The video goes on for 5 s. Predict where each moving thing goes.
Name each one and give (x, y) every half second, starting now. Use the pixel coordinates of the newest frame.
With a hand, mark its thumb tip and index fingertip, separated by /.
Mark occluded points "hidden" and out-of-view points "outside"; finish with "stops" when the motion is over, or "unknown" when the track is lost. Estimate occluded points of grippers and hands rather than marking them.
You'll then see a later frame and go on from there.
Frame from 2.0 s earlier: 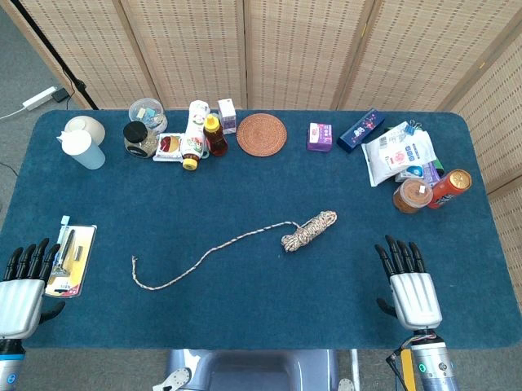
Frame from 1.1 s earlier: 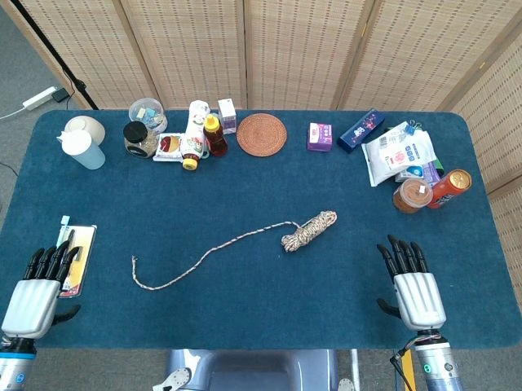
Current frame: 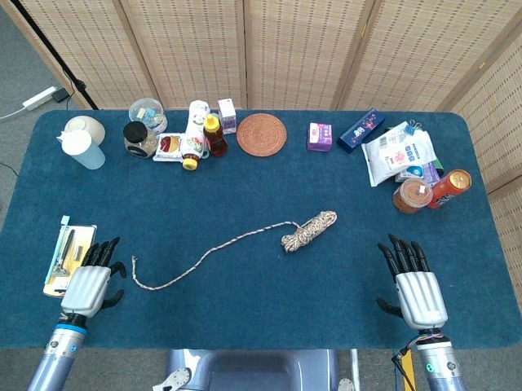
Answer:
left robot hand: (122, 291)/(125, 275) (130, 288)/(133, 275) (135, 285)/(138, 275) (139, 283)/(141, 276) (140, 283)/(143, 277) (141, 283)/(144, 278) (142, 281)/(144, 278) (141, 280)/(143, 276) (139, 275)/(140, 272) (135, 268)/(136, 264) (128, 250)/(129, 246)
right robot hand: (377, 300)/(378, 244) (376, 301)/(377, 244) (375, 301)/(376, 245) (375, 301)/(376, 245) (374, 300)/(376, 245) (374, 300)/(376, 245) (374, 300)/(375, 244) (375, 300)/(375, 244) (374, 299)/(374, 243) (366, 295)/(365, 239) (328, 275)/(311, 223)

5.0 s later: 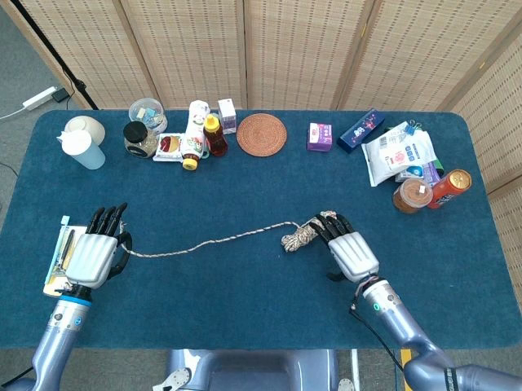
coiled beige rope: (266, 235) (265, 233) (264, 233) (258, 235) (246, 237) (239, 226) (242, 217) (244, 220) (243, 224) (242, 232) (241, 234)
left robot hand: (128, 250)/(129, 246) (126, 242)/(127, 238) (125, 242)/(126, 238) (126, 240)/(127, 236) (132, 237)/(133, 233) (146, 246)/(147, 242) (172, 256)/(173, 251) (201, 243)/(203, 237) (210, 214)/(212, 208) (220, 183)/(221, 178) (220, 155)/(221, 149)
right robot hand: (328, 275)/(311, 223) (315, 248)/(296, 201) (310, 244)/(299, 211) (301, 245)/(297, 223) (278, 247)/(275, 226) (260, 231)/(262, 212) (257, 218)/(263, 203) (256, 227)/(260, 211) (252, 239)/(255, 223) (247, 249)/(249, 233) (246, 254)/(247, 238)

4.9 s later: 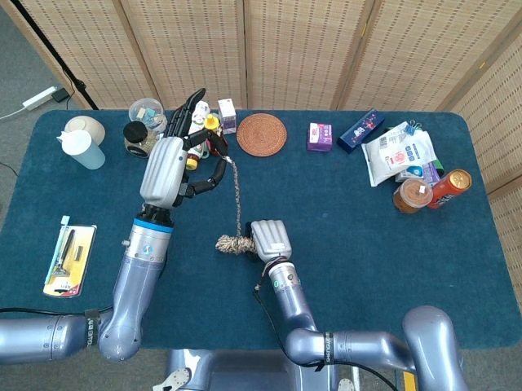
coiled beige rope: (242, 233) (237, 237) (226, 256) (222, 250) (231, 224) (246, 206) (261, 197) (267, 197) (271, 196) (272, 196) (267, 199)
left robot hand: (224, 160)/(225, 154) (204, 135)/(204, 129) (184, 134)/(184, 129) (186, 162)/(186, 157) (187, 194)/(187, 189) (186, 217)/(188, 212) (189, 229)/(191, 223) (193, 242)/(195, 237) (193, 247)/(194, 242) (193, 249)/(194, 244) (190, 248)/(194, 234)
right robot hand: (246, 253)/(248, 236) (244, 261)/(245, 245) (235, 282)/(235, 262) (225, 269)/(229, 249) (234, 236)/(240, 218) (251, 213)/(261, 196) (274, 200)/(285, 185) (281, 201)/(292, 187) (287, 199)/(299, 185) (290, 199)/(301, 185) (283, 203)/(295, 188)

